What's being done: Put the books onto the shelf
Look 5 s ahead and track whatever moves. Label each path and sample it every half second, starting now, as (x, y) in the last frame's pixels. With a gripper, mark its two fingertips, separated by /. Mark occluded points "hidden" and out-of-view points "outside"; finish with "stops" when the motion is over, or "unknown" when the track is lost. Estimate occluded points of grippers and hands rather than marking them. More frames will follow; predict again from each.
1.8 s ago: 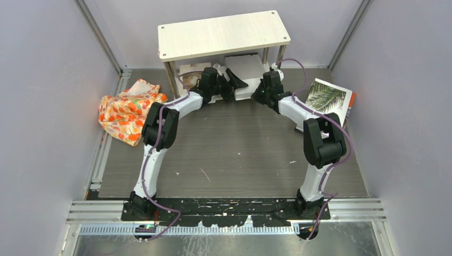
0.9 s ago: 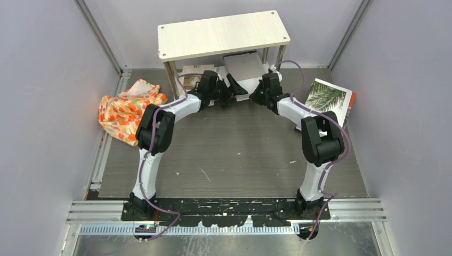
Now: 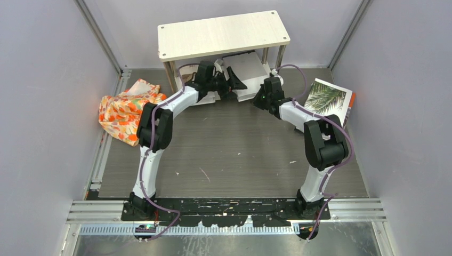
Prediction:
robot's left gripper: (238, 96)/(247, 88) (236, 101)/(246, 93) (233, 93)/(243, 85) (223, 95)/(235, 89) (198, 105)/(211, 100) (183, 112)/(198, 108) (178, 112)/(194, 109) (178, 111)/(194, 108) (178, 110)/(194, 108) (179, 110)/(195, 107) (183, 112)/(198, 108)
robot's right gripper: (252, 102)/(252, 102) (252, 102)/(252, 102) (251, 95)/(254, 97) (242, 91)/(245, 93) (220, 92)/(221, 93) (214, 85)/(214, 85) (212, 80)/(212, 80) (210, 81)/(214, 83) (213, 81)/(218, 84) (221, 81)/(226, 85) (242, 91)/(251, 94)

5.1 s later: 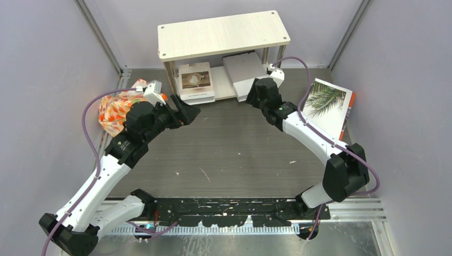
robot's left gripper: (184, 112)/(199, 108) (197, 115)/(211, 112) (238, 121)/(252, 122) (270, 116)/(282, 117) (285, 115)/(296, 113) (291, 116)/(301, 114) (295, 118)/(306, 116) (298, 116)/(308, 114) (297, 119)/(307, 117) (298, 119)/(306, 117) (296, 123)/(302, 122)
robot's right gripper: (249, 95)/(259, 98) (286, 107)/(299, 114) (321, 115)/(330, 128) (344, 123)/(350, 137) (346, 126)/(351, 140) (346, 122)/(351, 135) (341, 118)/(346, 131) (335, 116)/(340, 129) (330, 115)/(335, 127) stops

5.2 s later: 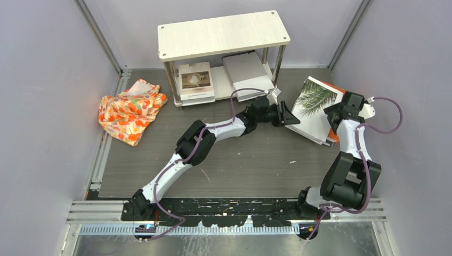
white palm-leaf book: (315, 110) (310, 109) (304, 109) (297, 111) (290, 112) (279, 111) (265, 108) (252, 106) (243, 98) (242, 88) (247, 80)
robot's left gripper: (295, 123)/(300, 122) (290, 122)/(295, 121) (285, 120)/(290, 118) (279, 121)/(285, 119) (271, 121)/(276, 119) (261, 123)/(267, 121) (250, 121)/(255, 118) (235, 119)/(240, 115) (227, 113)/(231, 108) (228, 103)/(231, 98) (234, 93)/(236, 87)
robot's right gripper: (328, 114)/(334, 126) (330, 112)/(336, 125) (330, 114)/(336, 128) (328, 116)/(334, 129) (324, 114)/(330, 128) (324, 114)/(330, 127) (321, 113)/(328, 126) (319, 112)/(326, 125) (318, 113)/(325, 125) (317, 107)/(324, 120) (317, 103)/(323, 115)

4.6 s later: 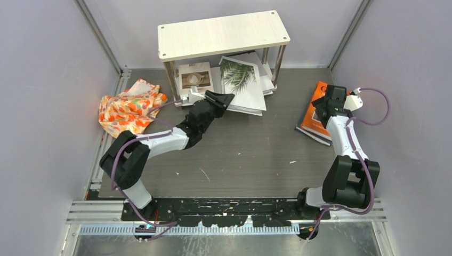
white palm-leaf book: (243, 85) (248, 78) (252, 74) (253, 75) (254, 80) (253, 81) (249, 79) (248, 77) (248, 75) stops
robot's left gripper: (229, 99)/(232, 94) (235, 92)/(237, 86) (239, 86)/(241, 79) (239, 87)/(242, 79) (240, 98)/(242, 91) (239, 98)/(241, 91) (238, 98)/(241, 90) (241, 94)/(244, 85) (244, 93)/(247, 84) (245, 93)/(248, 84) (248, 91)/(251, 82)
robot's right gripper: (317, 106)/(324, 118) (317, 102)/(323, 114) (316, 98)/(323, 111) (307, 94)/(315, 105) (290, 91)/(299, 101) (277, 91)/(286, 100) (270, 87)/(280, 96) (269, 84)/(278, 93) (272, 82)/(281, 90) (280, 80)/(291, 87) (281, 90)/(283, 91)

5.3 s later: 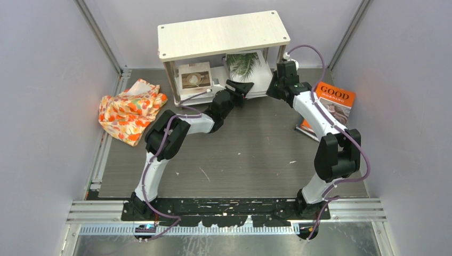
robot's left gripper: (249, 93)/(252, 83) (250, 93)/(254, 83) (251, 94)/(255, 85) (252, 98)/(256, 88) (250, 103)/(256, 90) (244, 101)/(250, 89) (230, 98)/(239, 87) (225, 104)/(236, 93) (225, 107)/(237, 97) (258, 115)/(271, 109) (261, 126)/(274, 121)
robot's right gripper: (269, 92)/(271, 92) (263, 95)/(265, 95) (261, 94)/(263, 95) (260, 95)/(262, 96) (259, 94)/(261, 95) (258, 92)/(260, 92) (260, 90)/(261, 91) (261, 90)/(263, 91) (264, 95)/(272, 99) (310, 108)/(319, 116) (318, 130)/(322, 142)

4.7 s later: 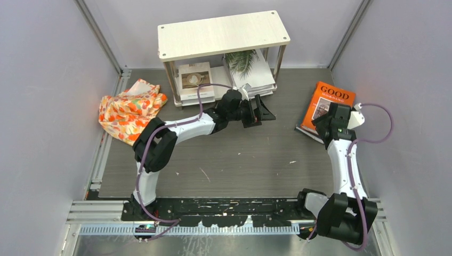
robot's left gripper: (262, 123)/(274, 117) (259, 129)/(271, 124) (255, 129)/(266, 125) (253, 126)/(263, 121) (260, 118)/(269, 114) (265, 115)/(276, 111) (266, 118)/(277, 114) (265, 118)/(276, 114) (264, 119)/(275, 115) (262, 122)/(273, 117) (262, 122)/(272, 117)
robot's right gripper: (316, 123)/(323, 134) (319, 132)/(320, 144) (322, 128)/(322, 139) (322, 128)/(322, 139) (335, 117)/(335, 129) (348, 124)/(349, 136) (344, 128)/(345, 139) (340, 125)/(340, 131) (332, 123)/(333, 130) (327, 122)/(328, 130) (324, 126)/(324, 127)

